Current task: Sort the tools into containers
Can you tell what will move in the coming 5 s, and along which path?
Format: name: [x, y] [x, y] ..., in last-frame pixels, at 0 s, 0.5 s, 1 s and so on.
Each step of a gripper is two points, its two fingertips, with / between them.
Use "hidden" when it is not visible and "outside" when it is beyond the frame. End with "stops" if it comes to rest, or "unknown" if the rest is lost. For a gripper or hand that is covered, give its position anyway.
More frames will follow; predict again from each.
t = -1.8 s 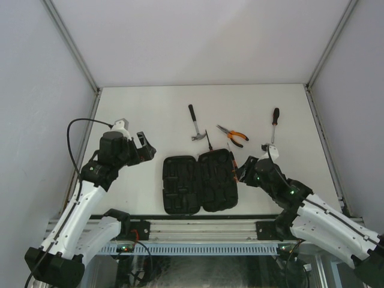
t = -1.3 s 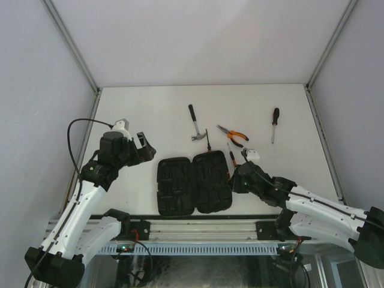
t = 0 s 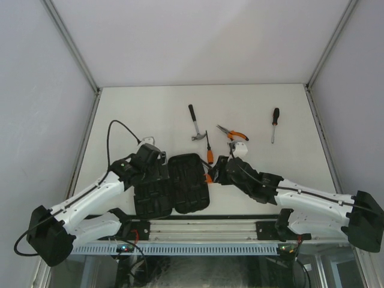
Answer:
black plastic tool case: [172, 185] [171, 185] [169, 185] [166, 181] [162, 173] [160, 170] [156, 173] [161, 169] [163, 167] stops
robot's left gripper: [149, 175]/[167, 173] [159, 185]/[175, 185] [164, 182]/[172, 183] [161, 176]/[167, 176] [160, 168]/[165, 168] [160, 164]/[164, 164] [153, 170]/[158, 170] [159, 164]/[164, 163] [161, 163]/[169, 162] [156, 158]/[169, 156] [160, 172]/[172, 170]
robot's right gripper: [210, 171]/[218, 171] [218, 173]/[226, 174] [219, 174]/[226, 175] [220, 175]/[228, 176] [221, 176]/[229, 177] [222, 175]/[230, 176] [223, 176]/[231, 177] [224, 174]/[233, 175] [224, 171]/[238, 174] [228, 167]/[242, 171] [233, 168]/[246, 172]

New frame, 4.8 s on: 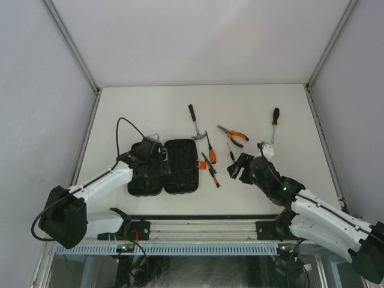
black plastic tool case: [163, 167] [165, 167] [171, 166] stops
orange-handled pliers: [234, 135] [234, 135] [234, 135] [234, 135] [234, 135] [234, 135] [234, 135] [239, 134] [242, 124] [226, 135] [206, 157]
robot's left gripper: [158, 172]/[170, 170] [163, 172]/[174, 169] [167, 172]/[178, 170] [155, 161]/[168, 160] [146, 158]/[160, 159] [146, 158]/[160, 159] [145, 158]/[159, 159] [143, 158]/[158, 158] [139, 155]/[155, 155] [136, 153]/[152, 151] [139, 152]/[154, 151]
robot's right gripper: [229, 168]/[243, 171] [238, 161]/[251, 165] [240, 160]/[253, 163] [236, 138]/[249, 141] [231, 137]/[241, 137] [233, 141]/[240, 140] [235, 144]/[240, 143] [237, 143]/[238, 143] [239, 131]/[241, 131] [220, 146]/[221, 145] [206, 167]/[207, 165]

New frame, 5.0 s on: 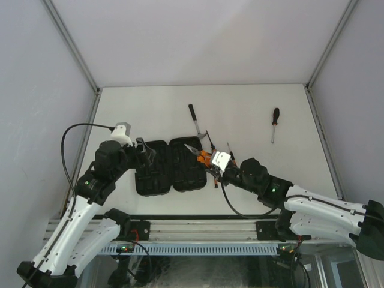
orange-handled pliers: [204, 158] [204, 168] [206, 172] [206, 173] [206, 173] [206, 172] [207, 172] [202, 170] [193, 164] [187, 157] [187, 154]
robot's left gripper: [139, 152]/[154, 151] [153, 155]/[167, 158] [171, 160]/[184, 168] [186, 169]/[197, 179] [191, 175]/[199, 182] [196, 178]/[199, 181] [198, 180]/[198, 180] [193, 180]/[193, 180] [184, 173]/[184, 173] [179, 166]/[179, 166] [181, 165]/[181, 165]
robot's right gripper: [206, 168]/[207, 166] [210, 176]/[210, 174] [216, 176]/[216, 175] [215, 176]/[214, 175] [214, 176]/[214, 174] [214, 175]/[213, 173] [214, 174]/[214, 173] [215, 177]/[214, 170] [211, 175]/[214, 166] [204, 166]/[212, 161] [189, 150]/[199, 154]

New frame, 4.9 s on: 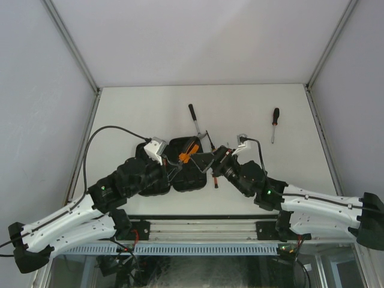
orange-handled pliers: [187, 154] [187, 154] [187, 154] [186, 153] [186, 154] [187, 155] [187, 155] [187, 154] [193, 155] [204, 159] [206, 161]
robot's left gripper: [180, 165]/[180, 165] [182, 165]/[182, 165] [182, 166]/[182, 166] [180, 165]/[180, 165] [181, 168]/[181, 168] [181, 167]/[181, 167] [181, 166]/[181, 166] [180, 166]/[180, 166] [172, 161]/[180, 166] [166, 163]/[175, 166] [150, 158]/[168, 156]
robot's right gripper: [191, 155]/[202, 156] [186, 142]/[196, 152] [185, 147]/[197, 157] [184, 149]/[194, 157] [184, 150]/[191, 156] [181, 151]/[190, 159] [181, 155]/[187, 160] [181, 156]/[185, 160] [188, 154]/[192, 158] [204, 160]/[211, 162] [206, 164]/[214, 163]

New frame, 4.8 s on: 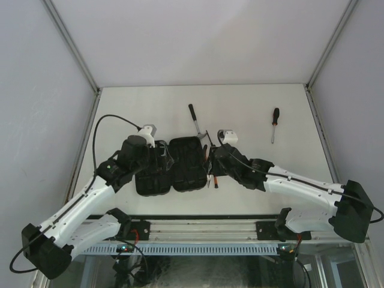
orange-handled pliers: [209, 163] [200, 159] [195, 160] [194, 163] stops
robot's left gripper: [157, 159]/[173, 160] [144, 160]/[163, 156] [137, 156]/[157, 152] stops
robot's right gripper: [206, 165]/[214, 164] [196, 158]/[203, 157] [189, 160]/[196, 158] [191, 164]/[198, 163] [192, 166]/[199, 165] [192, 166]/[199, 165] [191, 166]/[200, 164] [191, 161]/[199, 160] [189, 159]/[198, 156] [190, 163]/[197, 161] [191, 164]/[197, 162]

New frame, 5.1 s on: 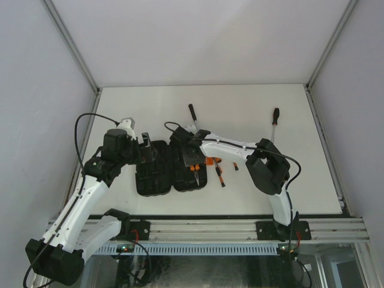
robot's left gripper: [136, 154]/[155, 151] [136, 154]/[155, 151] [136, 154]/[155, 151] [137, 154]/[156, 151] [136, 154]/[155, 151] [129, 152]/[149, 149] [126, 153]/[146, 149] [135, 150]/[151, 146] [152, 150]/[168, 148] [159, 148]/[175, 145] [172, 147]/[183, 145]
robot's right gripper: [191, 164]/[197, 163] [192, 165]/[198, 163] [192, 165]/[197, 164] [193, 165]/[197, 164] [195, 166]/[198, 165] [195, 166]/[199, 165] [195, 164]/[200, 163] [201, 150]/[208, 149] [207, 143]/[225, 141] [218, 136]/[235, 136] [205, 149]/[210, 149]

